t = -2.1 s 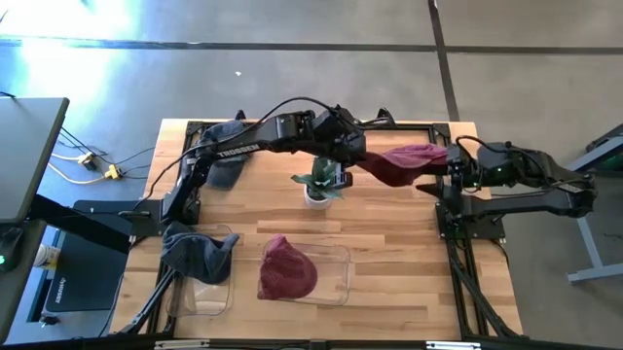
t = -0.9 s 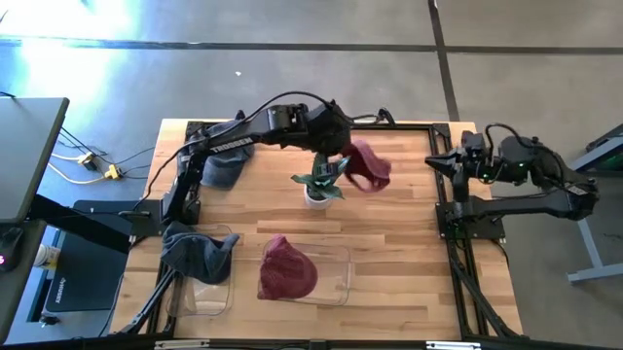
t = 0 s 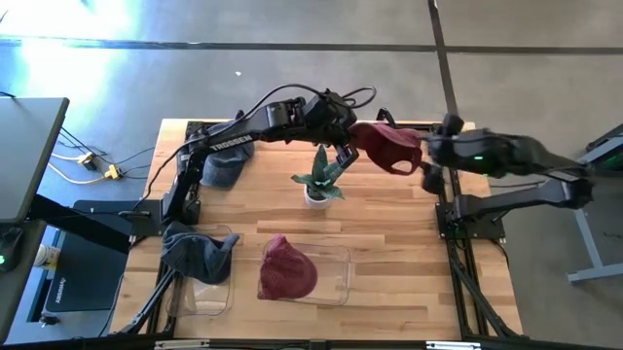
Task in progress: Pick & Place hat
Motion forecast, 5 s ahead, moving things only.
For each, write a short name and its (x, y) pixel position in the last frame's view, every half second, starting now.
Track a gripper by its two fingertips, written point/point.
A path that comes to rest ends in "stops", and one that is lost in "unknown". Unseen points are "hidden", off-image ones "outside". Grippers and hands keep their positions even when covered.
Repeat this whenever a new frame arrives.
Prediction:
maroon baseball cap: (386, 148) (389, 153) (392, 157) (394, 174) (394, 197) (395, 201) (398, 205) (395, 217) (384, 227) (384, 222) (385, 219)
robot's left gripper: (356, 137)/(356, 137) (361, 140)/(361, 140) (361, 139)/(361, 139) (366, 172)/(366, 172) (368, 188)/(368, 188) (369, 187)/(369, 187) (370, 187)/(371, 188) (370, 147)/(376, 151) (350, 115)/(354, 125) (329, 152)/(335, 163) (301, 169)/(306, 180)
robot's right gripper: (408, 158)/(415, 140) (426, 111)/(432, 108) (406, 142)/(415, 130) (419, 156)/(424, 138) (429, 171)/(434, 156) (406, 179)/(412, 164) (393, 173)/(393, 172) (403, 178)/(403, 177) (386, 195)/(386, 195) (390, 189)/(392, 188) (395, 184)/(401, 179)

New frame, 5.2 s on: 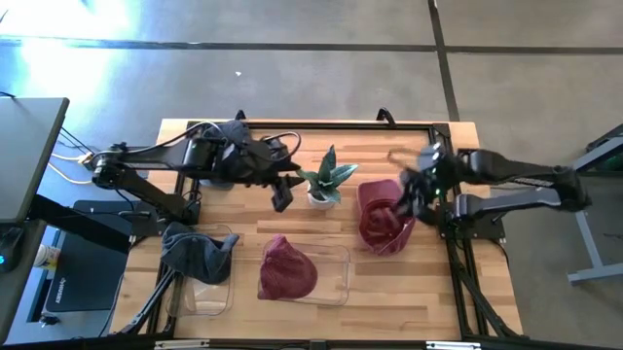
maroon baseball cap: (385, 218) (384, 217) (384, 217) (381, 216) (381, 196) (380, 190) (385, 188) (389, 188) (391, 191) (397, 193) (391, 203)
robot's left gripper: (301, 168)/(305, 179) (308, 186)/(312, 197) (320, 201)/(325, 210) (323, 200)/(329, 209) (325, 199)/(330, 208) (327, 199)/(333, 208) (327, 199)/(333, 208) (327, 199)/(333, 208) (326, 210)/(331, 219) (324, 213)/(328, 223) (317, 194)/(322, 204)
robot's right gripper: (394, 215)/(393, 206) (384, 264)/(379, 253) (383, 252)/(383, 251) (391, 234)/(391, 233) (381, 199)/(381, 198) (386, 183)/(393, 173) (384, 214)/(387, 208) (390, 195)/(395, 188) (366, 196)/(365, 180) (368, 196)/(367, 190) (380, 182)/(381, 181)

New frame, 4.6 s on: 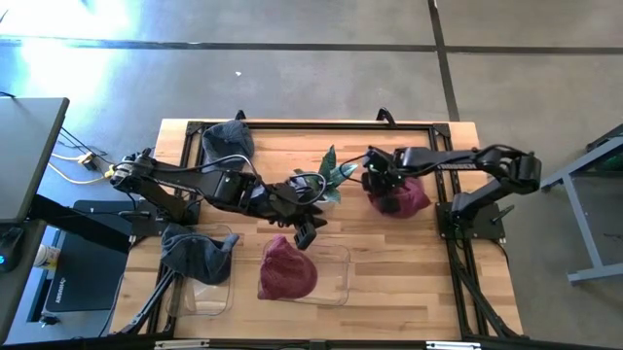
maroon baseball cap: (399, 193) (388, 206) (388, 233) (394, 233) (399, 232) (404, 229) (404, 229) (405, 229) (405, 227) (404, 226) (396, 236)
robot's left gripper: (323, 213)/(327, 222) (316, 188)/(322, 198) (302, 171)/(306, 183) (304, 177)/(305, 189) (303, 175)/(307, 186) (304, 173)/(309, 183) (303, 170)/(307, 180) (302, 171)/(307, 181) (304, 172)/(309, 183) (308, 179)/(312, 190) (309, 182)/(313, 192)
robot's right gripper: (371, 193)/(371, 191) (381, 185)/(382, 185) (392, 206)/(392, 206) (394, 195)/(401, 198) (384, 205)/(387, 197) (388, 214)/(391, 207) (393, 205)/(399, 203) (380, 243)/(380, 243) (374, 242)/(374, 239) (378, 244)/(377, 224) (381, 240)/(380, 233)

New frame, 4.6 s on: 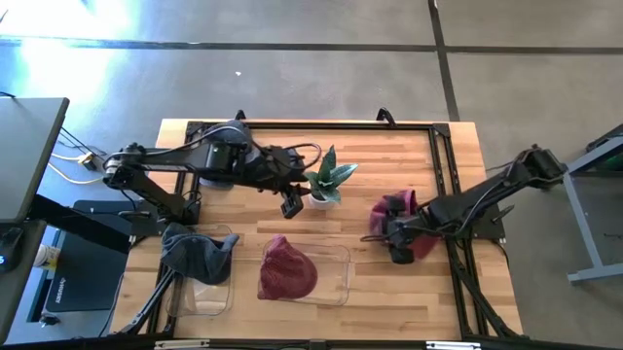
maroon baseball cap: (404, 226) (394, 238) (383, 251) (372, 252) (368, 250) (371, 250) (380, 251) (388, 252) (396, 260) (396, 258) (394, 253)
robot's left gripper: (308, 180)/(312, 191) (309, 182)/(313, 192) (309, 182)/(313, 192) (316, 187)/(319, 197) (316, 187)/(319, 198) (320, 192)/(322, 203) (353, 192)/(355, 202) (386, 214)/(388, 219) (399, 216)/(402, 226) (366, 209)/(370, 221) (309, 211)/(314, 220)
robot's right gripper: (381, 245)/(379, 225) (380, 239)/(380, 237) (382, 247)/(382, 246) (369, 234)/(370, 230) (373, 231)/(375, 220) (373, 226)/(377, 218) (394, 230)/(395, 229) (408, 229)/(408, 229) (413, 241)/(414, 241) (413, 240)/(413, 239) (409, 231)/(409, 229)

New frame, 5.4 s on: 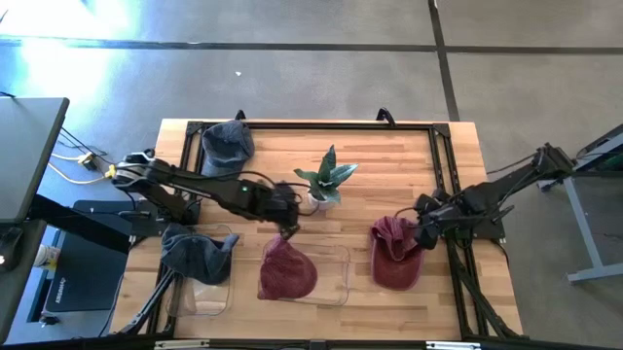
maroon baseball cap: (397, 253) (400, 253) (400, 253) (400, 253) (400, 253) (400, 253) (395, 253) (391, 253) (390, 253) (389, 254) (385, 246)
green plant in white pot: (324, 182) (324, 182) (324, 182) (325, 167) (327, 153) (328, 138) stops
robot's left gripper: (285, 205)/(290, 212) (286, 213)/(291, 220) (283, 204)/(284, 204) (268, 198)/(268, 198) (267, 199)/(267, 199) (268, 205)/(268, 205) (298, 213)/(298, 213) (337, 213)/(337, 213) (338, 214)/(339, 214) (362, 224)/(362, 224) (361, 217)/(367, 224)
robot's right gripper: (415, 226)/(417, 220) (372, 220)/(374, 206) (339, 214)/(339, 214) (322, 210)/(322, 210) (325, 179)/(325, 179) (331, 174)/(331, 174) (386, 216)/(387, 214) (355, 225)/(355, 225) (391, 227)/(393, 223) (398, 233)/(400, 229) (395, 222)/(395, 222)

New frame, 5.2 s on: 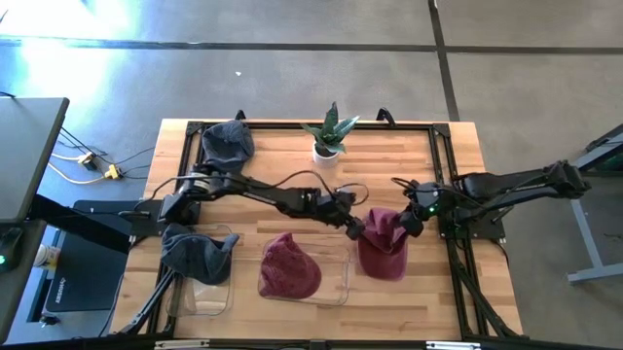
robot's left gripper: (356, 218)/(367, 227) (353, 222)/(364, 230) (345, 224)/(351, 229) (369, 211)/(373, 216) (376, 222)/(380, 226) (368, 212)/(373, 216) (349, 205)/(353, 211) (340, 219)/(344, 226) (333, 229)/(337, 236) (334, 224)/(338, 230) (333, 224)/(337, 230)
robot's right gripper: (395, 220)/(396, 219) (396, 219)/(396, 218) (402, 223)/(402, 223) (407, 219)/(410, 215) (395, 233)/(396, 231) (389, 234)/(389, 234) (390, 217)/(390, 217) (387, 234)/(387, 231) (387, 242)/(384, 235) (383, 242)/(383, 241) (387, 243)/(385, 235)

